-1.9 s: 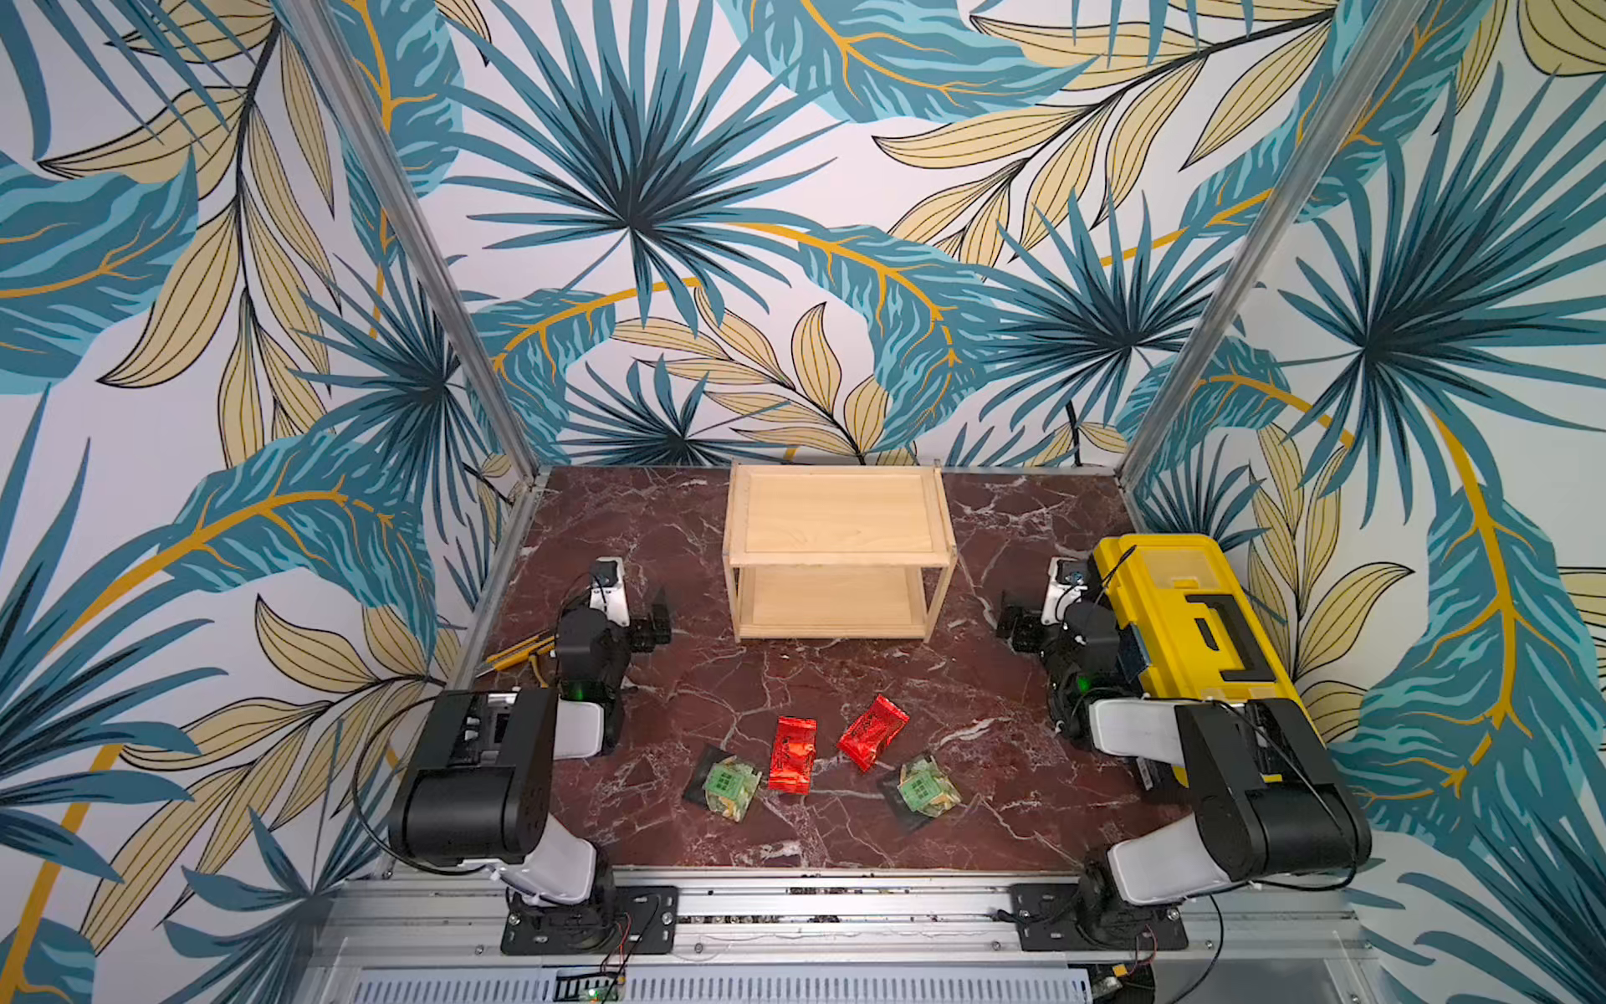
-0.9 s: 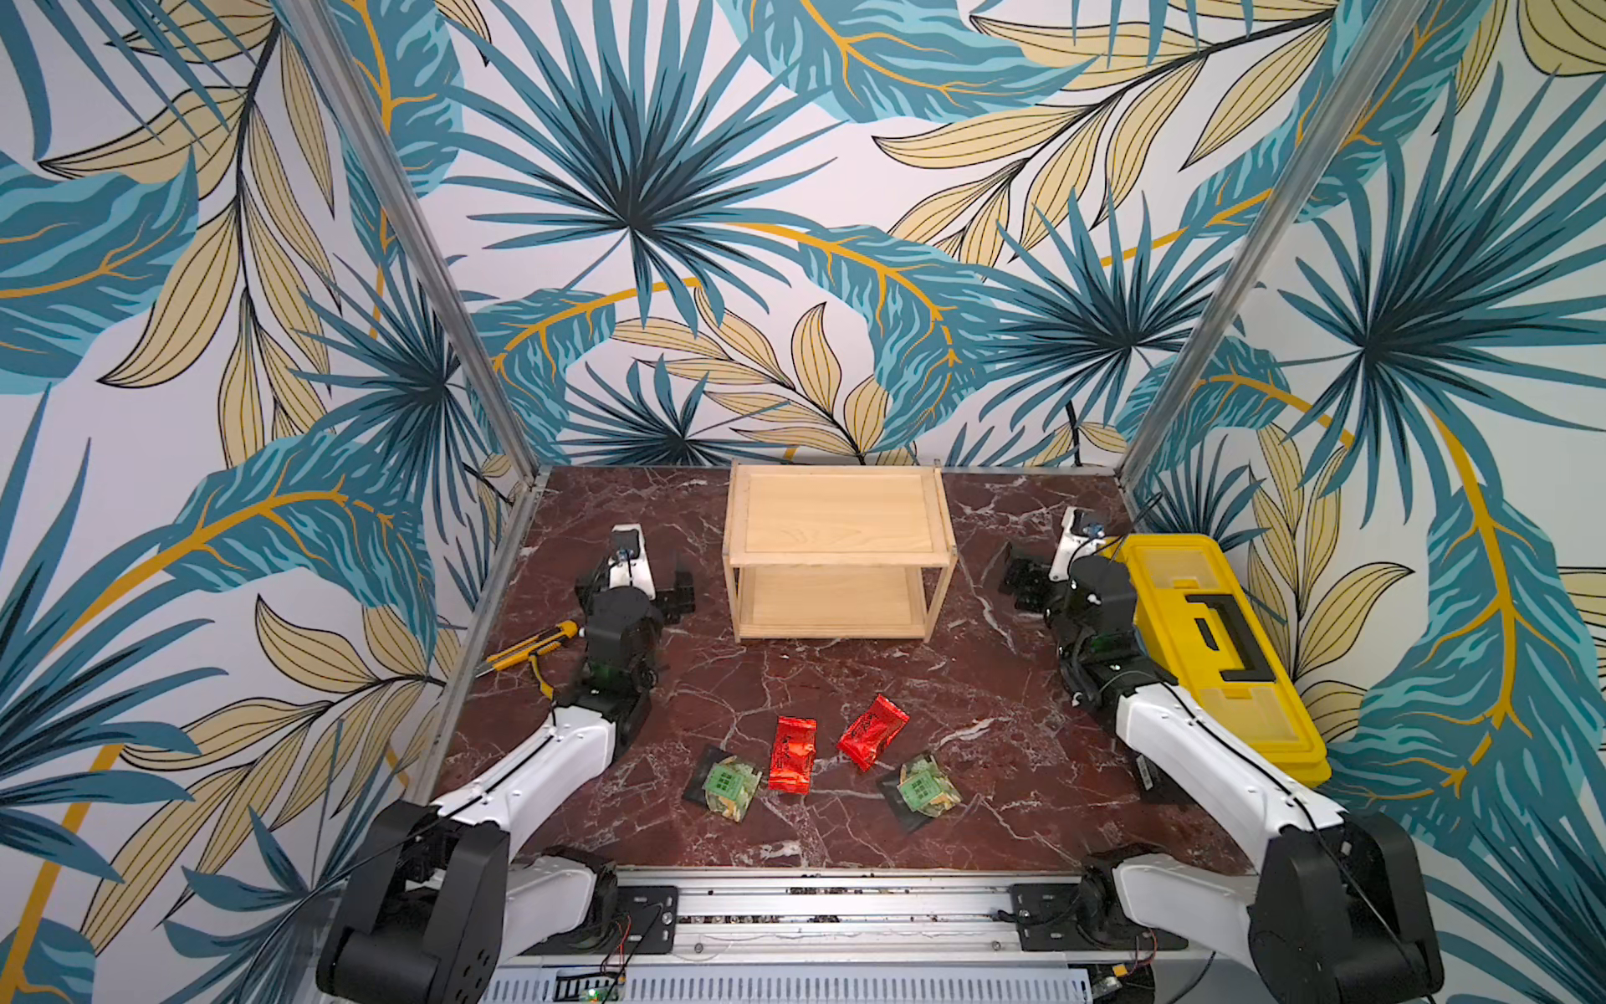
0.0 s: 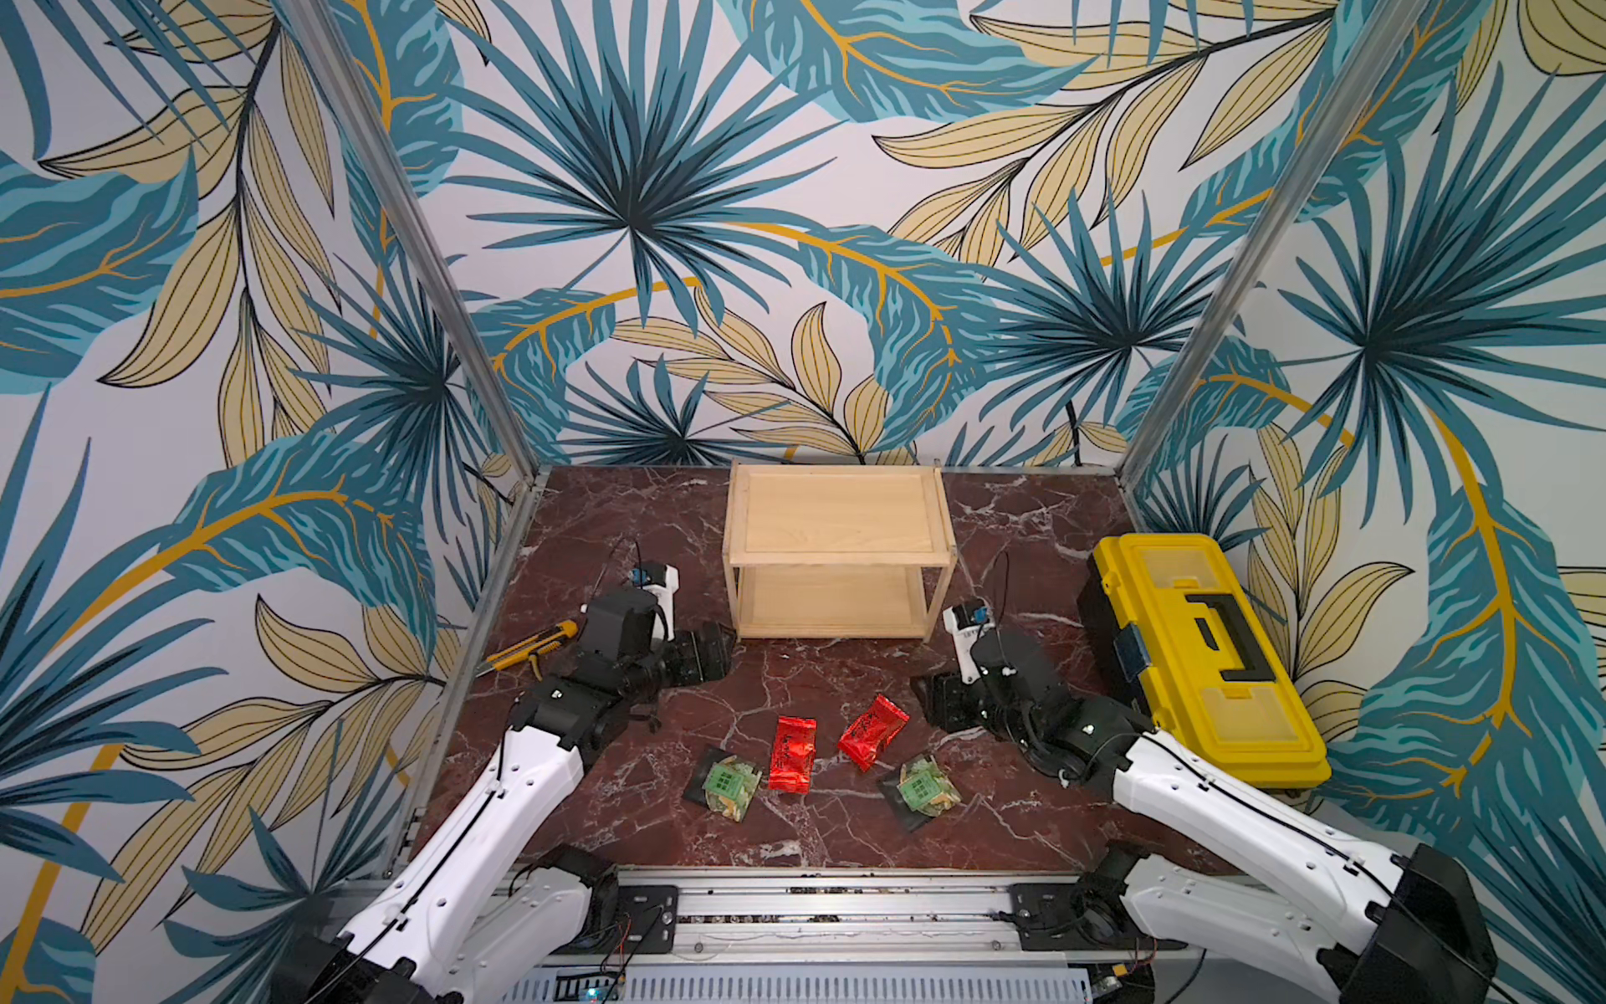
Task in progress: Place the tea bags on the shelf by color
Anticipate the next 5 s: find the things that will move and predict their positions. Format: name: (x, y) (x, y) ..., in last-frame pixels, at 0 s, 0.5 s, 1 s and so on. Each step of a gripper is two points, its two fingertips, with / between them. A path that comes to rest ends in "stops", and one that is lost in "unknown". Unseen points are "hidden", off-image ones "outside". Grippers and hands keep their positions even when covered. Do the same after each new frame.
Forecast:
robot's left gripper: (680, 642)/(736, 636) (771, 707)/(815, 723) (794, 687)/(841, 706) (798, 666)/(846, 683) (821, 691)/(858, 706) (835, 740)/(866, 752) (844, 724)/(870, 734) (856, 729)/(876, 737) (849, 711)/(871, 718) (844, 699)/(866, 706) (843, 696)/(865, 703)
robot's right gripper: (913, 682)/(951, 674) (894, 725)/(924, 729) (876, 736)/(914, 728) (881, 751)/(924, 730) (878, 739)/(921, 726) (899, 727)/(926, 731) (891, 717)/(916, 723) (865, 691)/(883, 695) (879, 682)/(907, 685) (886, 724)/(907, 724) (882, 724)/(915, 721)

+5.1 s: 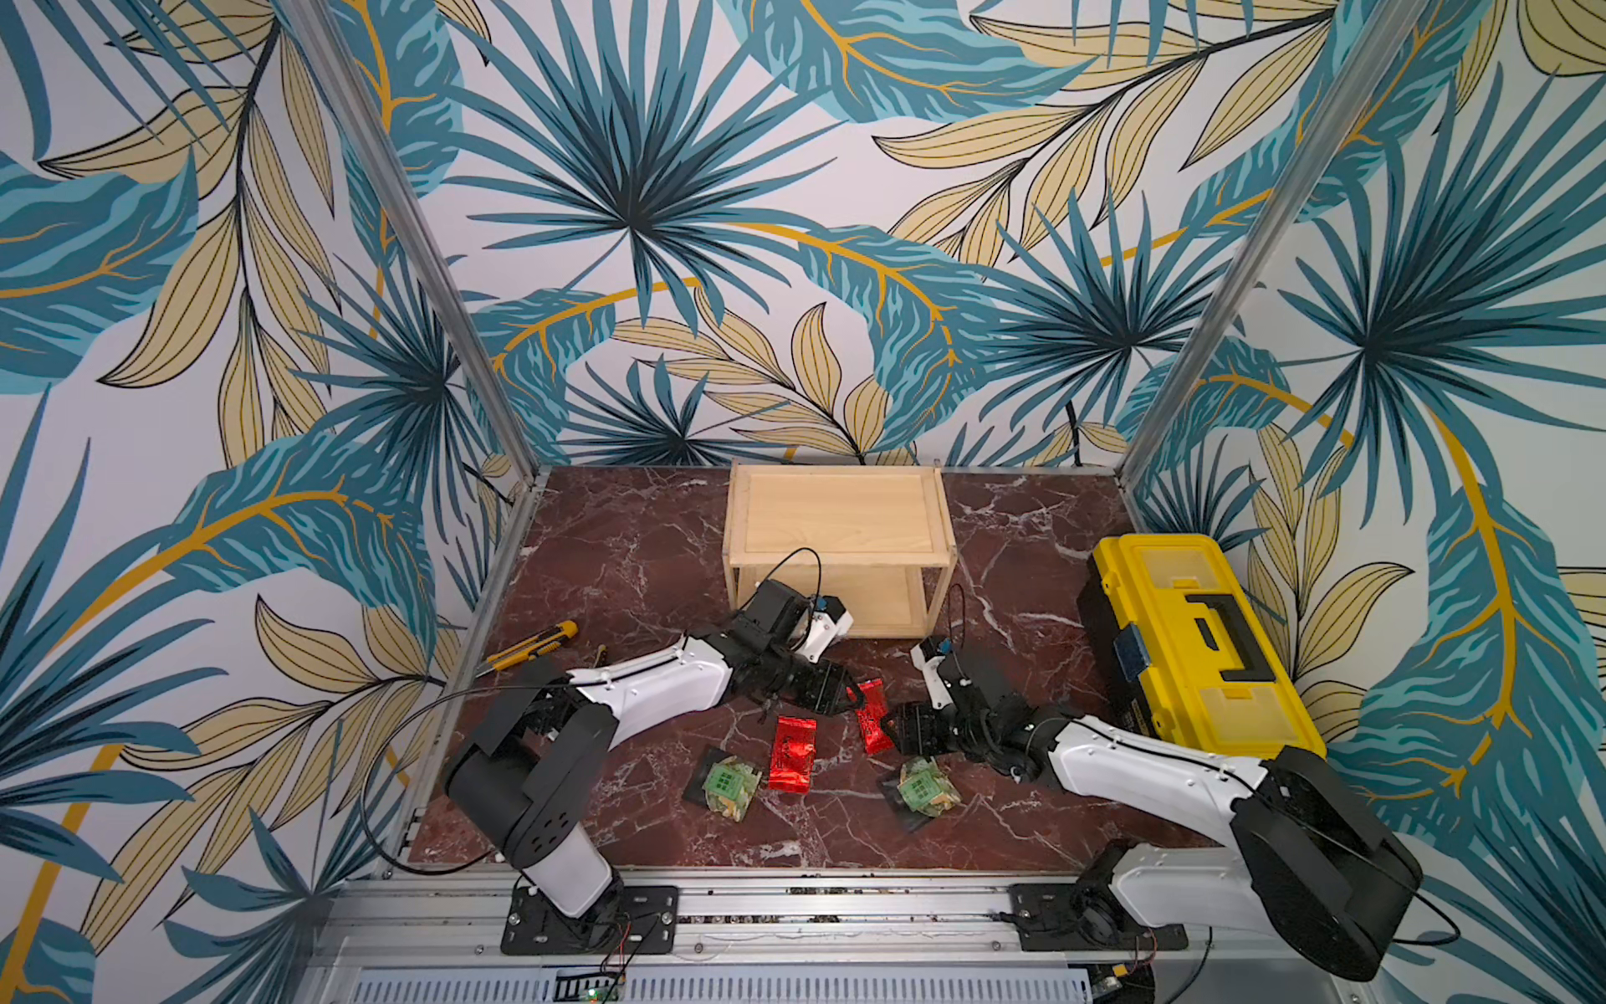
red tea bag: (871, 715) (863, 715) hidden hidden (903, 600) hidden (888, 520) (891, 520) (898, 517) stops
robot's left gripper: (841, 694)/(863, 701) (809, 661)/(835, 667) (800, 667)/(828, 674) (799, 669)/(827, 675) (788, 645)/(821, 651) (766, 597)/(806, 603) (762, 601)/(801, 608) (761, 603)/(801, 610) (762, 606)/(801, 613) stops
robot's right gripper: (882, 724)/(918, 720) (854, 722)/(903, 706) (860, 727)/(899, 714) (868, 718)/(895, 709) (895, 662)/(924, 654) (897, 528)/(927, 522) (885, 525)/(920, 516) (881, 519)/(924, 510) (894, 532)/(942, 527) (882, 543)/(928, 540) (884, 540)/(930, 537)

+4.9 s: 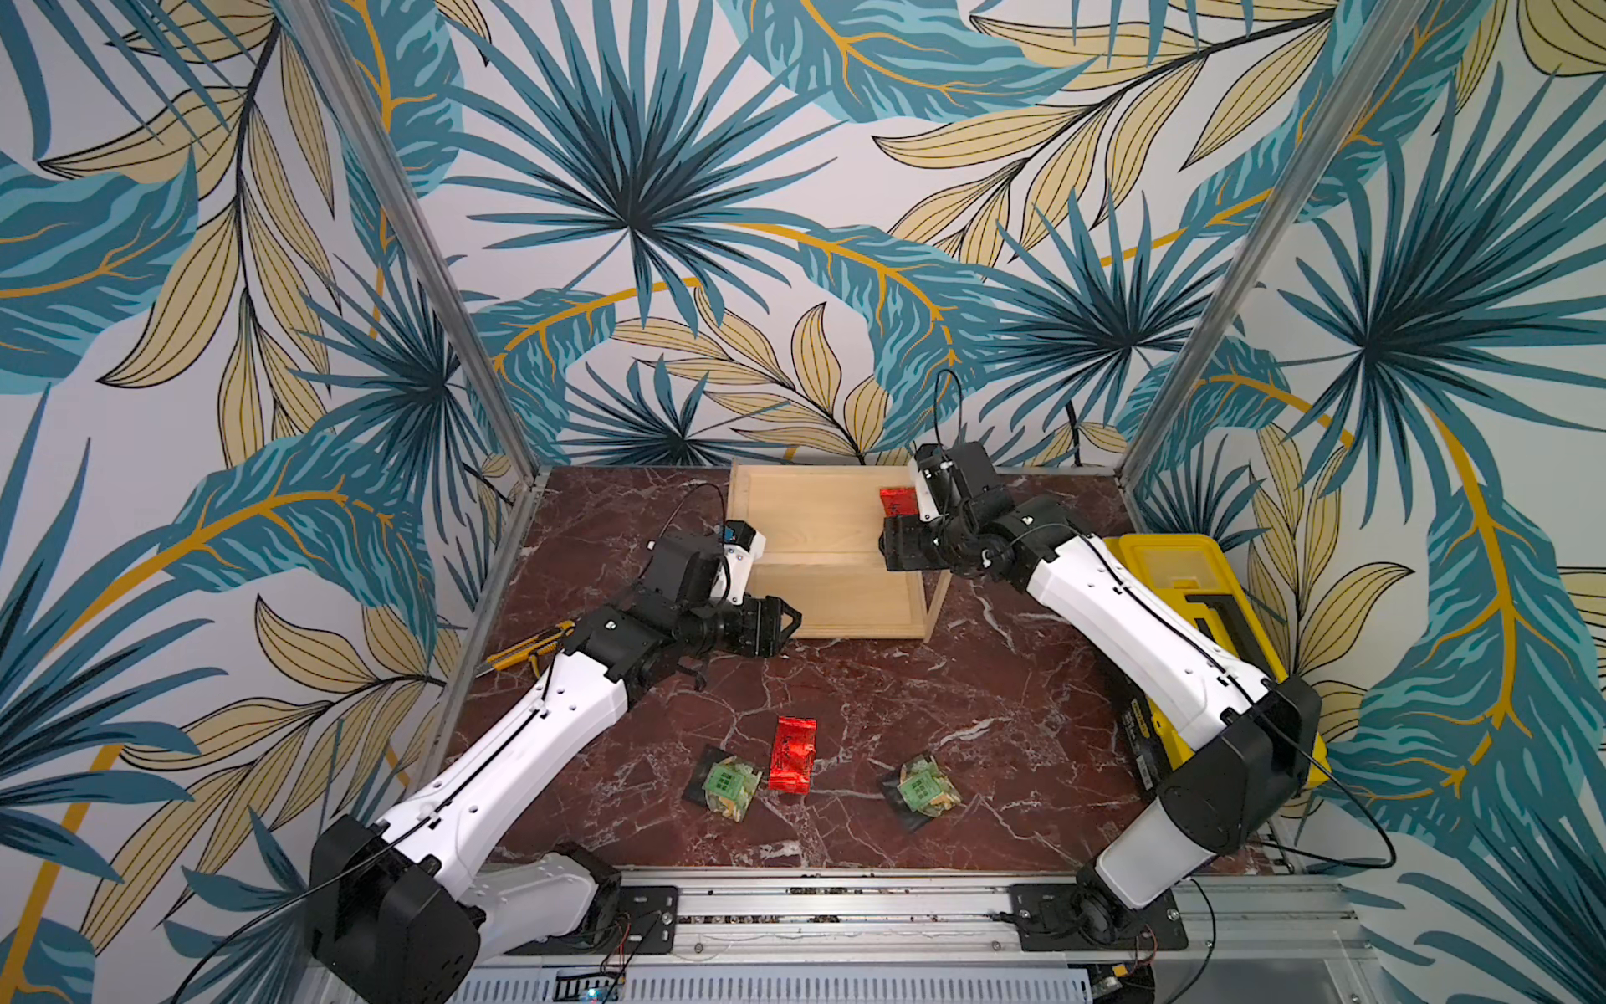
red tea bag: (793, 753) (793, 753) hidden (783, 756) (783, 760) (781, 761) (777, 759) (794, 710) (794, 598) (787, 535) (781, 527)
robot's left gripper: (760, 612)/(799, 619) (759, 680)/(802, 690) (748, 745)/(811, 763) (766, 735)/(831, 751) (762, 740)/(818, 753) (764, 743)/(805, 752) (760, 742)/(798, 750) (781, 689)/(823, 696) (767, 552)/(812, 553) (763, 514)/(805, 517) (759, 511)/(801, 513)
robot's right gripper: (882, 543)/(927, 540) (921, 586)/(967, 582) (945, 674)/(991, 667) (935, 662)/(980, 656) (933, 661)/(976, 656) (932, 662)/(974, 656) (935, 653)/(978, 647) (947, 653)/(990, 647) stops

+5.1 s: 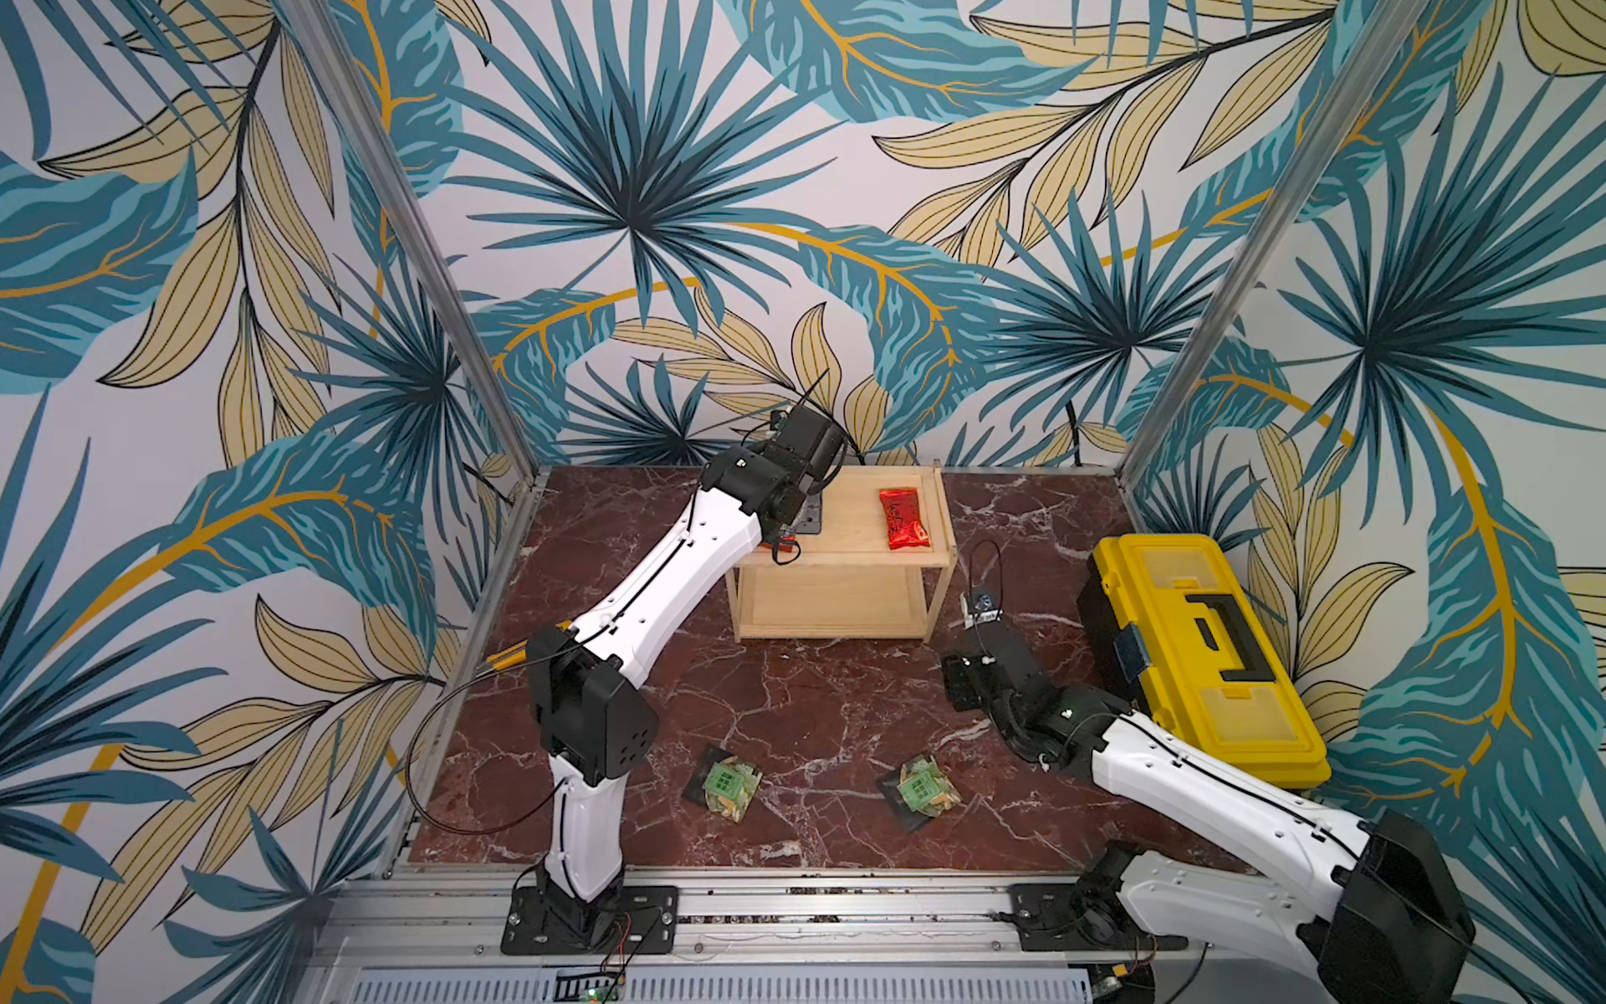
green tea bag: (725, 783) (725, 783) (725, 783) (725, 783) hidden (740, 748) stops
robot's left gripper: (758, 508)/(801, 510) (759, 506)/(808, 507) (699, 589)/(747, 587) (604, 622)/(647, 599) (622, 639)/(662, 615) (660, 689)/(693, 667) (670, 751)/(706, 727) (689, 756)/(719, 735) (707, 771)/(736, 754) (727, 791)/(758, 778) (732, 776)/(770, 765)
robot's right gripper: (949, 654)/(992, 647) (937, 649)/(979, 641) (858, 727)/(892, 706) (718, 787)/(744, 740) (715, 799)/(739, 745) (780, 737)/(813, 695) (760, 749)/(788, 717) (774, 768)/(794, 742) (780, 752)/(798, 734) (768, 729)/(786, 712) (775, 731)/(792, 715)

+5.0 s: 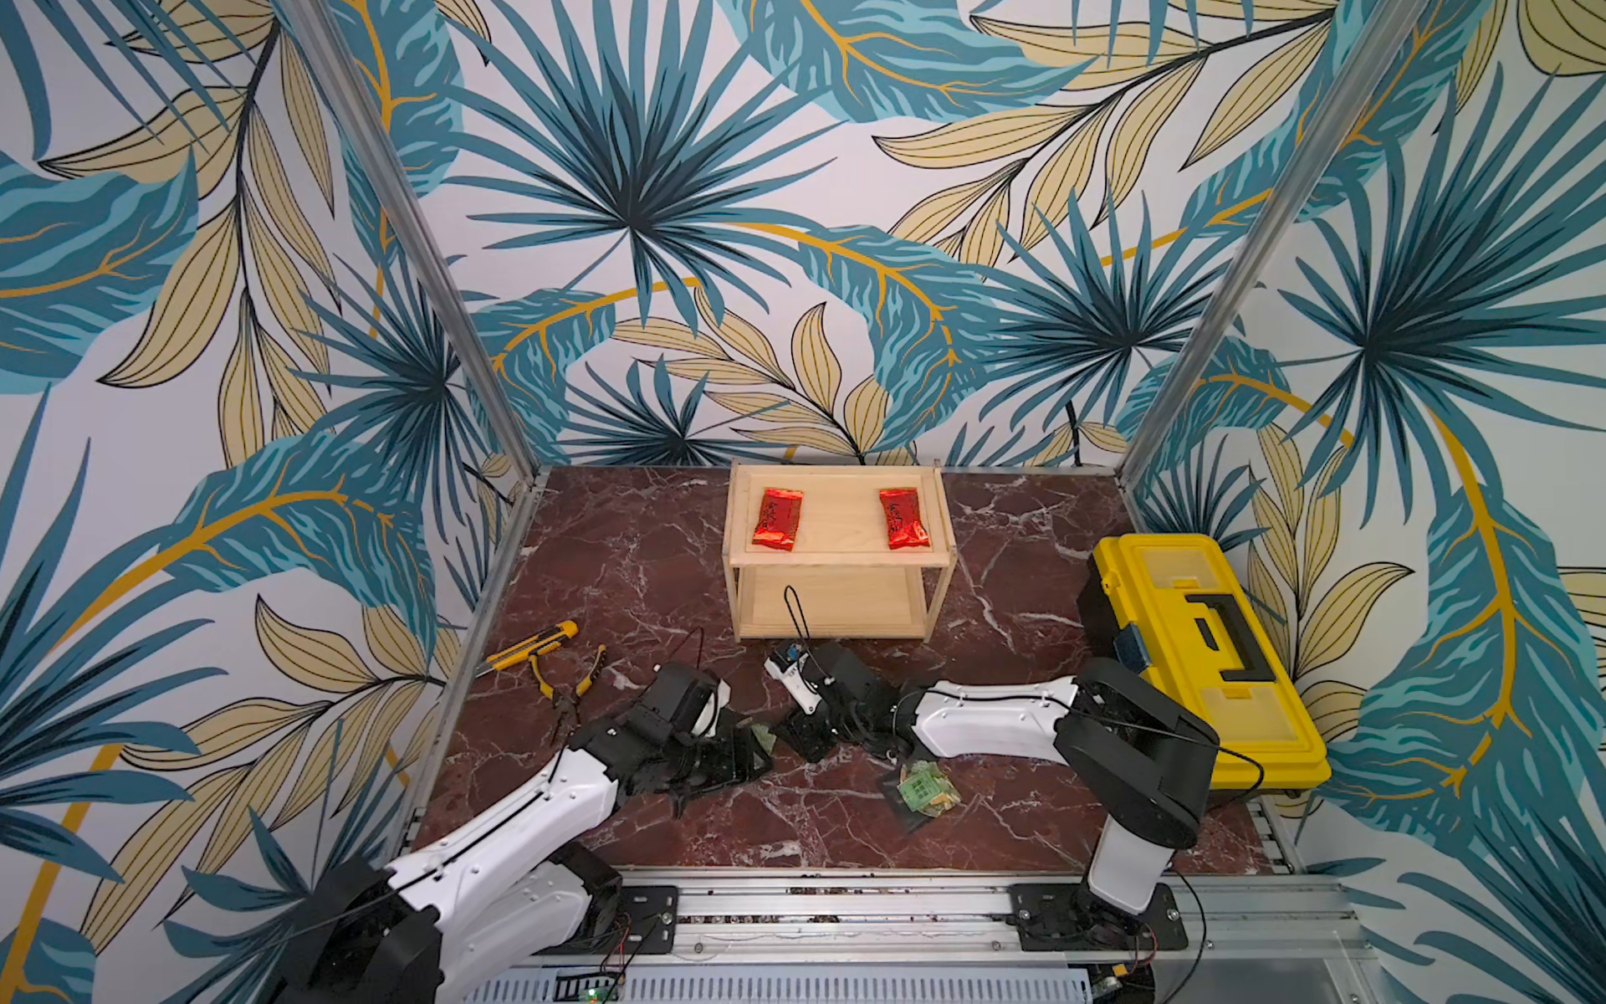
green tea bag: (750, 745) (744, 745) (738, 742) (738, 741) (735, 741) (736, 742) (738, 740) (737, 740) (733, 736) (731, 726) (759, 691)
robot's left gripper: (732, 776)/(770, 765) (693, 710)/(729, 692) (683, 703)/(718, 683) (688, 706)/(723, 685) (688, 738)/(722, 715) (714, 748)/(735, 736) (712, 757)/(734, 745) (711, 758)/(732, 745) (710, 759)/(732, 745) (707, 759)/(734, 743) (725, 687)/(750, 665)
robot's right gripper: (775, 731)/(792, 715) (762, 785)/(783, 756) (750, 781)/(777, 741) (761, 759)/(788, 724) (770, 741)/(798, 713) (758, 723)/(785, 708) (759, 720)/(782, 715) (753, 722)/(773, 724) (740, 724)/(750, 725) (740, 724)/(741, 724) (781, 683)/(782, 683)

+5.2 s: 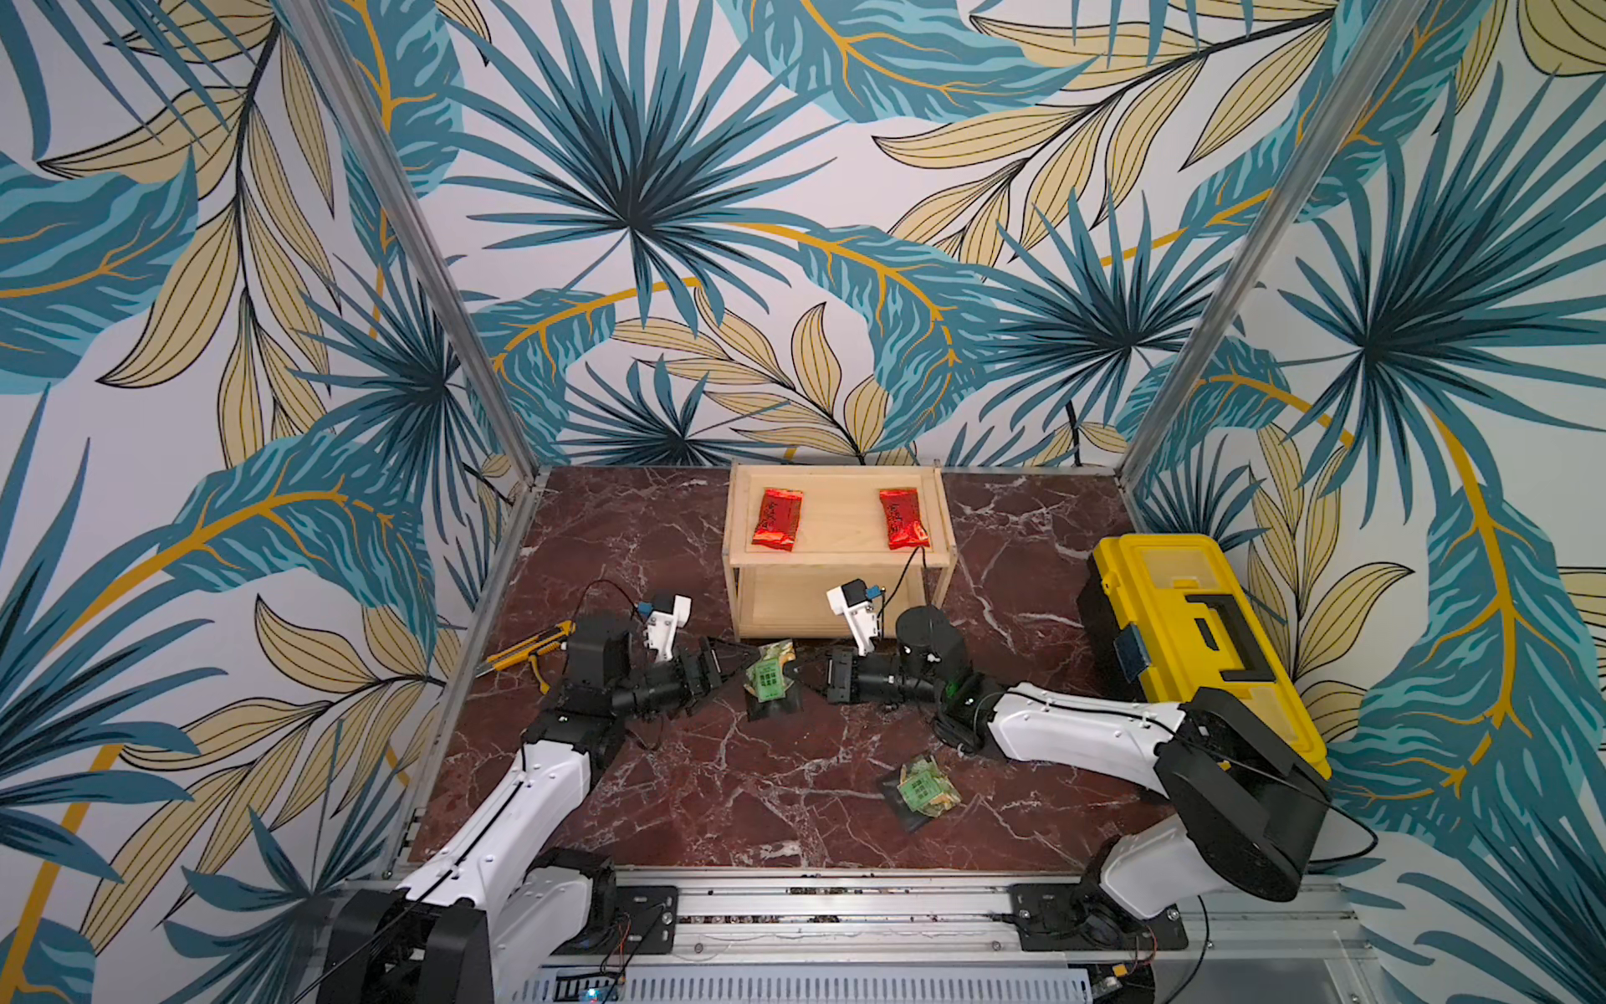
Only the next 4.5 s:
green tea bag: (770, 678) (761, 673) (766, 676) (770, 663) (773, 648) (779, 647) (787, 639) (782, 619) (781, 610) (782, 602)
robot's left gripper: (735, 674)/(757, 653) (744, 662)/(756, 651) (747, 665)/(748, 664) (751, 640)/(752, 640) (753, 630)/(753, 630) (744, 620)/(746, 617) (675, 598)/(713, 574) stops
robot's right gripper: (784, 669)/(785, 669) (772, 666)/(773, 667) (775, 671)/(776, 671) (776, 657)/(783, 658) (786, 662)/(787, 662) (780, 648)/(781, 648) (788, 649)/(790, 649) (780, 634)/(781, 634) (779, 616)/(780, 616) (781, 612)/(789, 611)

